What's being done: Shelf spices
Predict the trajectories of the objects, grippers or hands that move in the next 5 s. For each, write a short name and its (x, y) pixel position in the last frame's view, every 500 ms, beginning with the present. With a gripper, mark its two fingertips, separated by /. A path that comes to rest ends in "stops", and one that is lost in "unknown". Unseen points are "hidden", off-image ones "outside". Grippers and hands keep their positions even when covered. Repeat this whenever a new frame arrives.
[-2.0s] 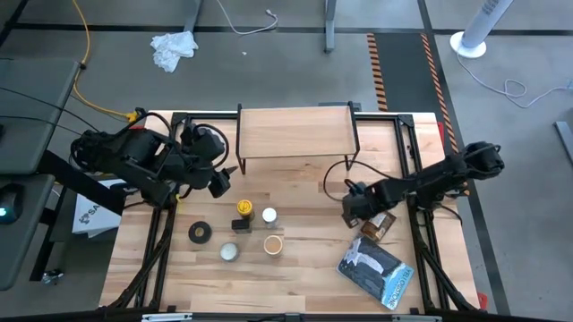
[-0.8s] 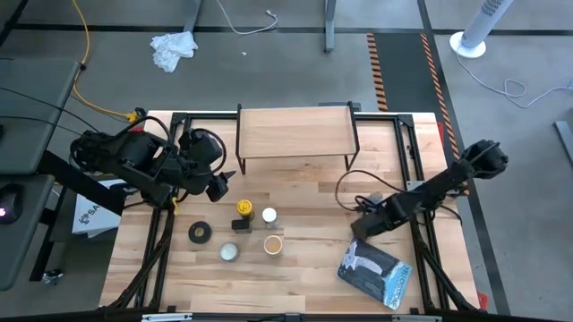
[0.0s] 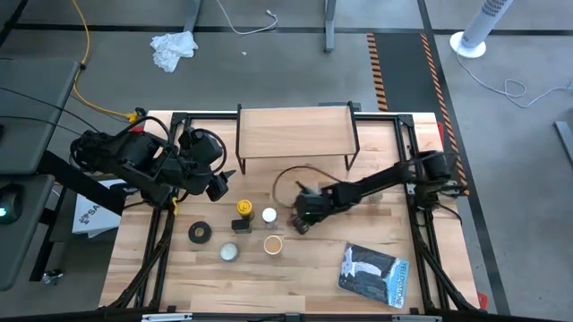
brown spice box: (298, 220) (294, 230) (283, 229) (269, 228) (261, 227) stops
yellow-lidded spice jar: (245, 210) (245, 210) (245, 210) (243, 208) (235, 204) stops
white-lidded spice jar: (269, 217) (269, 217) (267, 217) (255, 216) (245, 213) stops
tan paper cup: (273, 246) (273, 246) (267, 248) (264, 251) (259, 259) (259, 259) (259, 259) (259, 259) (256, 259) (250, 258) (250, 258)
robot's left gripper: (222, 148)/(235, 170) (222, 155)/(234, 177) (222, 155)/(234, 177) (221, 155)/(232, 177) (220, 155)/(231, 178) (220, 155)/(231, 177) (220, 154)/(230, 178) (222, 154)/(229, 179) (227, 172)/(234, 197) (234, 193)/(242, 219) (235, 210)/(241, 236)
robot's right gripper: (306, 219)/(306, 219) (302, 232)/(302, 232) (289, 230)/(289, 230) (275, 234)/(275, 234) (266, 231)/(266, 231) (261, 228)/(261, 228) (292, 245)/(292, 245) (278, 262)/(278, 262) (271, 262)/(271, 262) (260, 256)/(260, 256) (266, 270)/(266, 270)

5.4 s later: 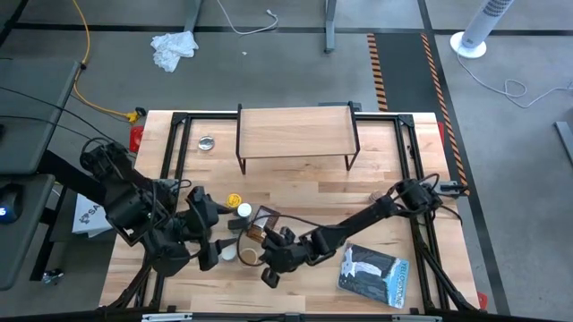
robot's left gripper: (232, 212)/(239, 239) (235, 243)/(240, 271) (243, 238)/(245, 263) (259, 213)/(259, 232) (257, 197)/(259, 205) (272, 185)/(273, 191) (276, 191)/(277, 196) (270, 193)/(270, 197) (286, 182)/(287, 190) (284, 177)/(288, 185) (271, 138)/(277, 144)
robot's right gripper: (260, 259)/(260, 259) (255, 256)/(255, 256) (283, 250)/(283, 250) (307, 246)/(307, 246) (333, 258)/(333, 258) (341, 242)/(341, 242) (338, 226)/(338, 226) (335, 217)/(335, 217) (336, 205)/(336, 205) (362, 194)/(362, 194) (356, 146)/(356, 146)

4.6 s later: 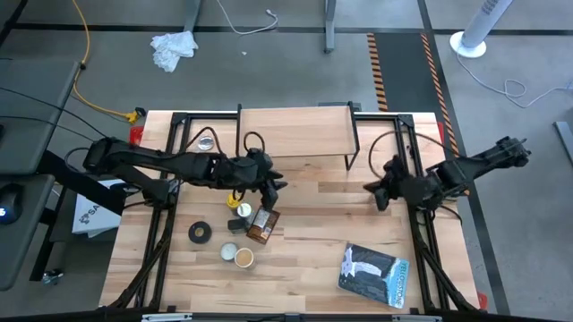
robot's left gripper: (283, 176)/(287, 183) (269, 138)/(275, 144) (267, 207)/(270, 215) (265, 222)/(268, 229) (267, 205)/(271, 211) (267, 205)/(271, 212) (265, 220)/(265, 228) (244, 213)/(244, 222) (239, 220)/(239, 229) (253, 218)/(255, 227) (262, 203)/(266, 211)
robot's right gripper: (363, 188)/(363, 188) (352, 146)/(352, 146) (352, 206)/(352, 206) (355, 217)/(355, 217) (354, 209)/(354, 209) (356, 205)/(356, 205) (357, 208)/(357, 208) (357, 209)/(357, 209) (357, 209)/(357, 209) (356, 218)/(356, 218) (389, 213)/(389, 213)

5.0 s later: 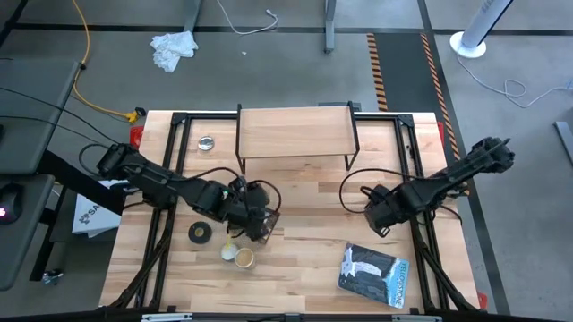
robot's left gripper: (262, 203)/(266, 211) (262, 208)/(264, 216) (261, 211)/(264, 219) (261, 211)/(264, 218) (269, 202)/(273, 211) (281, 192)/(287, 206) (256, 150)/(267, 163) (267, 171)/(277, 182) (285, 190)/(292, 200) (281, 157)/(291, 165) (284, 164)/(293, 173)
robot's right gripper: (389, 213)/(389, 213) (392, 214)/(392, 214) (391, 213)/(391, 213) (389, 223)/(389, 223) (350, 226)/(350, 226) (337, 219)/(337, 219) (345, 205)/(345, 205) (336, 191)/(336, 191) (329, 165)/(329, 165) (332, 191)/(332, 191) (337, 193)/(337, 193)

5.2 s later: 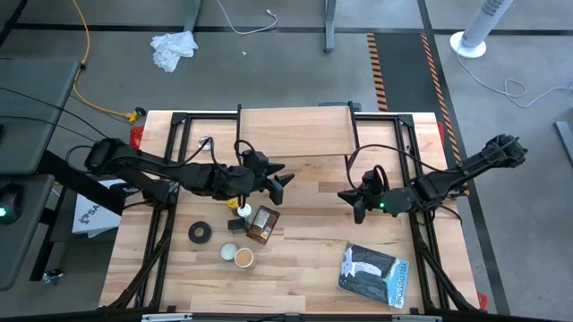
robot's left gripper: (285, 166)/(294, 175) (268, 221)/(273, 233) (240, 223)/(244, 234) (244, 224)/(244, 236) (245, 219)/(247, 233) (248, 136)/(259, 147) (241, 87)/(242, 87) (253, 92)/(253, 92) (255, 95)/(255, 95) (254, 100)/(254, 100) (257, 104)/(257, 104)
robot's right gripper: (337, 194)/(337, 194) (337, 201)/(337, 201) (338, 201)/(338, 201) (339, 201)/(339, 201) (339, 206)/(339, 206) (333, 182)/(333, 182) (340, 132)/(340, 132) (355, 91)/(355, 91) (343, 90)/(343, 90) (351, 97)/(351, 97) (344, 100)/(344, 100)

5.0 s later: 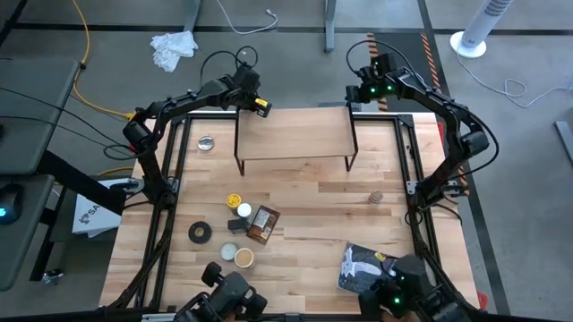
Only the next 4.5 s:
wooden shelf with black frame: (296, 135) (292, 143) (293, 148) (292, 149) stops
robot's left gripper: (257, 104)/(257, 104) (256, 111)/(256, 111) (260, 118)/(260, 118) (262, 113)/(262, 113) (265, 114)/(265, 114) (272, 101)/(272, 101) (266, 160)/(265, 168) (270, 221)/(263, 241) (250, 226)/(248, 246) (231, 242)/(227, 262)
robot's right gripper: (344, 100)/(344, 100) (347, 114)/(347, 114) (348, 116)/(348, 116) (344, 110)/(344, 110) (344, 119)/(344, 119) (349, 111)/(349, 111) (359, 122)/(359, 122) (356, 137)/(356, 137) stops

